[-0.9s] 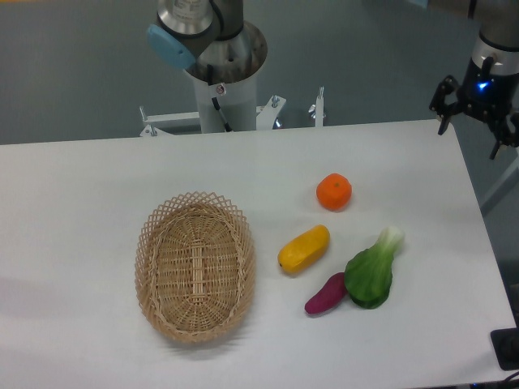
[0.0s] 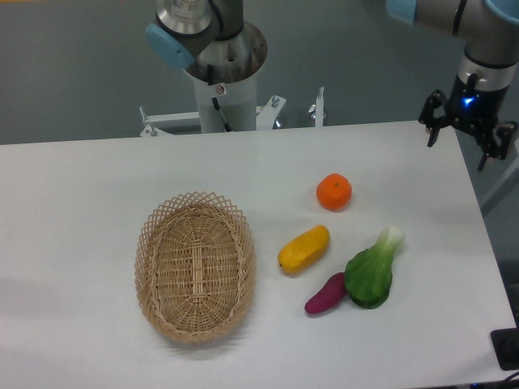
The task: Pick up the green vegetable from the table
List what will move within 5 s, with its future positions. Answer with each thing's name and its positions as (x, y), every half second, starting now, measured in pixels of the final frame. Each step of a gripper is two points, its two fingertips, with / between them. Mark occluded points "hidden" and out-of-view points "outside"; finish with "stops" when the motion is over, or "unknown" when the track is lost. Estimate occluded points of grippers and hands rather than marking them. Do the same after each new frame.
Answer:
green bok choy: (373, 271) (373, 271) (373, 271) (373, 271) (373, 271) (373, 271) (374, 273) (379, 275) (394, 282) (392, 278) (396, 275)
gripper: (479, 167)/(433, 146) (453, 184)/(409, 163) (426, 228)/(386, 207) (413, 247)/(376, 224) (405, 247)/(370, 224) (406, 250)/(370, 228) (397, 248)/(377, 235) (403, 247)/(388, 238) (417, 251)/(401, 244) (410, 247)/(391, 241) (414, 243)/(394, 238)

